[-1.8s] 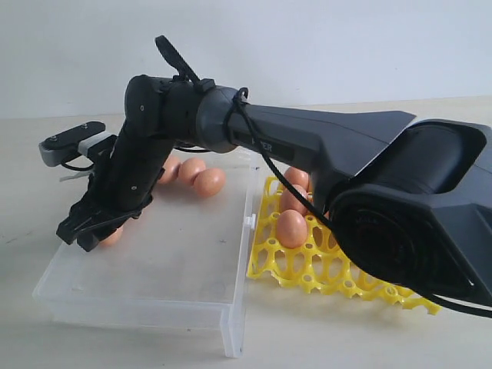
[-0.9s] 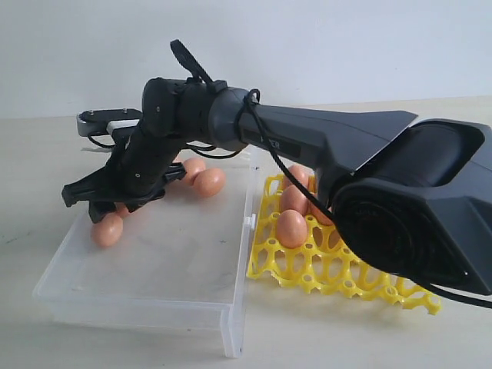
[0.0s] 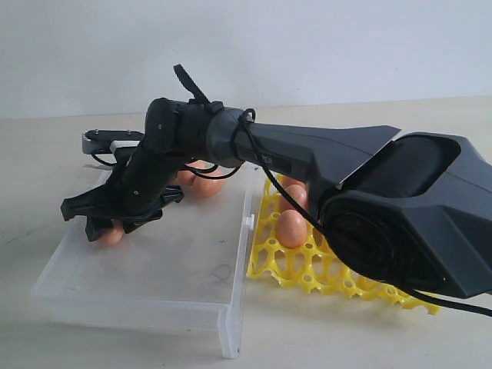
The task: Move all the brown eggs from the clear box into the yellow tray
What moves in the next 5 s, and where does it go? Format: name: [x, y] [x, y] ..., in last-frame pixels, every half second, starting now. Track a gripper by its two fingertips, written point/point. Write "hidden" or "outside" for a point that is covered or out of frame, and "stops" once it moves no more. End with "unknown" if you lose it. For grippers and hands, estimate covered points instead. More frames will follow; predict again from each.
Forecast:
brown egg: [110, 230] [111, 228] [114, 199] [209, 193] [299, 188] hidden hidden hidden hidden hidden hidden
robot's right gripper: [89, 234]/[126, 227] [91, 231]/[124, 225] [93, 204]/[127, 195] [153, 191]/[188, 177] [277, 206]/[314, 198] [320, 203]/[356, 201] [320, 224]/[356, 221] [312, 220]/[348, 216] [312, 224]/[348, 221] [310, 216]/[352, 213] [261, 175]/[300, 171]

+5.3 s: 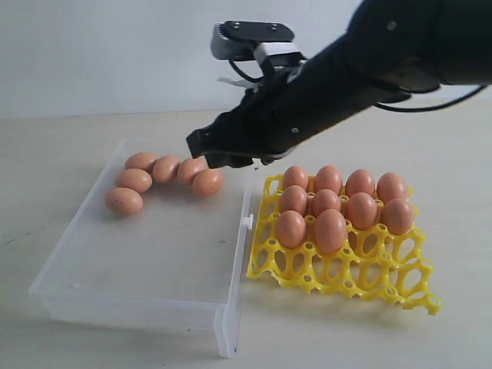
brown egg: [208, 182] [208, 182] [207, 183] [202, 187] [202, 187] [200, 180] [197, 158] [245, 151] [306, 145] hidden hidden
robot's right gripper: [205, 161]/[232, 154] [184, 175]/[215, 167] [192, 158]/[227, 160] [185, 178]/[220, 185] [185, 182]/[219, 189] [189, 183]/[218, 185] [167, 145]/[200, 142] [216, 145]/[251, 135] [323, 134]/[360, 128] [353, 193]/[390, 188] [351, 214]/[387, 209]

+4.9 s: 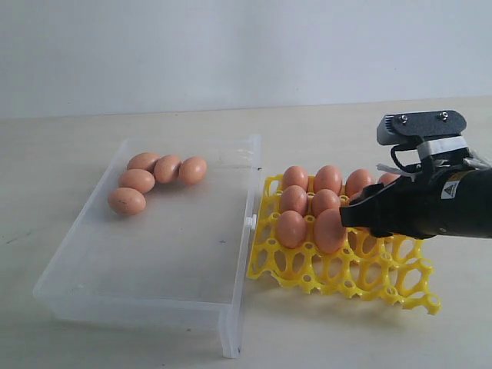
robot's right gripper: [352, 209]/[388, 204] [349, 221]/[385, 215] [348, 224]/[384, 218] [346, 220]/[385, 215] [346, 212]/[387, 208] [330, 163]/[370, 159] [306, 191]/[307, 191] [138, 140]/[172, 122] [109, 206]/[129, 176] [112, 207]/[130, 177] [111, 223]/[132, 191]

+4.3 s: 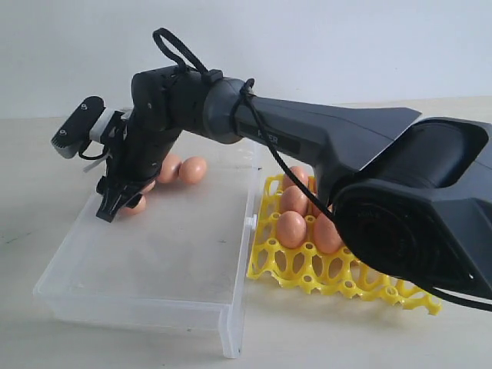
brown egg: [128, 201] [127, 203] [125, 205] [123, 207] [112, 141] [102, 76] [172, 80] [297, 131] hidden hidden hidden
robot's right gripper: [114, 206]/[132, 175] [109, 214]/[129, 183] [108, 219]/[126, 194] [103, 214]/[124, 191] [100, 172]/[125, 151] [63, 53]/[99, 35] [100, 115]/[136, 100] [273, 133]/[314, 124] [363, 176]/[402, 172] [385, 203]/[424, 202] [385, 214]/[423, 214]

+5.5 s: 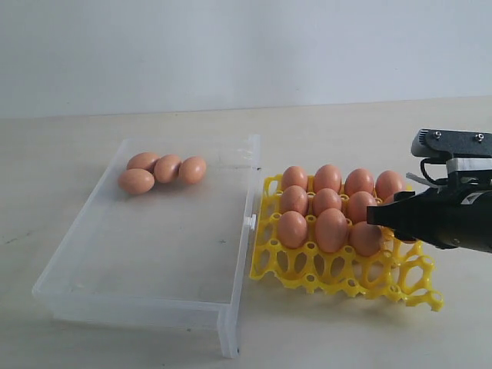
brown egg: [403, 230] [403, 230] [403, 239] [404, 241] [404, 241] hidden hidden hidden hidden hidden [404, 241]
brown egg: [192, 170] [192, 170] [192, 170] [192, 170] [192, 170] [192, 170] [192, 170] [192, 170] [206, 170] [199, 171] [196, 171]
brown egg: [167, 168] [167, 168] [167, 168] [167, 168] [167, 168] [167, 168] [167, 168] [167, 168] [179, 163] stops
robot's right gripper: [386, 213]/[424, 215] [385, 213]/[423, 214] [382, 213]/[426, 215] [296, 152]/[338, 149] [153, 151]/[190, 138] [113, 161]/[146, 152] [123, 171]/[144, 149] [123, 183]/[144, 162] [124, 198]/[144, 180] [95, 155]/[120, 140] [107, 173]/[135, 160]

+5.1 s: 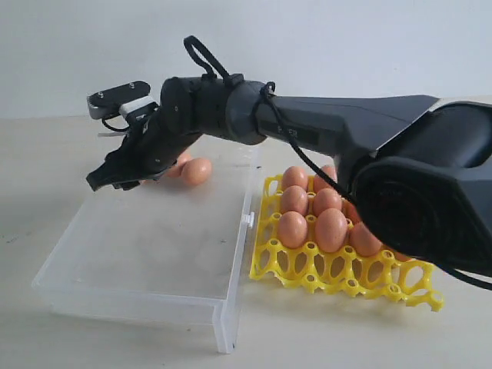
brown egg: hidden [253, 158] [273, 198] hidden hidden hidden hidden [291, 260] [291, 260] [301, 264] [305, 267]
brown egg: [196, 171] [196, 171] [196, 171] [196, 171] [196, 171] [196, 171] [196, 171] [196, 171] [196, 171] [200, 188] hidden
brown egg: [176, 164] [176, 164] [176, 164] [176, 164] [176, 164] [176, 164] [176, 164] [176, 164] [176, 164] [180, 180] hidden
brown egg: hidden [145, 161] [145, 161] [145, 161] [145, 161] [145, 161] [145, 161] [145, 161] [145, 161] [145, 178] [138, 195]
clear plastic box: [157, 233] [157, 233] [157, 233] [157, 233] [157, 233] [157, 233] [157, 233] [157, 233] [157, 233] [158, 257] [158, 267]
robot's right gripper: [114, 181]/[142, 168] [173, 164]/[206, 156] [264, 221]/[299, 216] [266, 242]/[301, 235] [265, 244]/[299, 239] [265, 243]/[299, 238] [262, 240]/[302, 234] [213, 189]/[254, 179] [159, 278]/[160, 278] [177, 339]/[178, 338] [156, 285]/[160, 281]

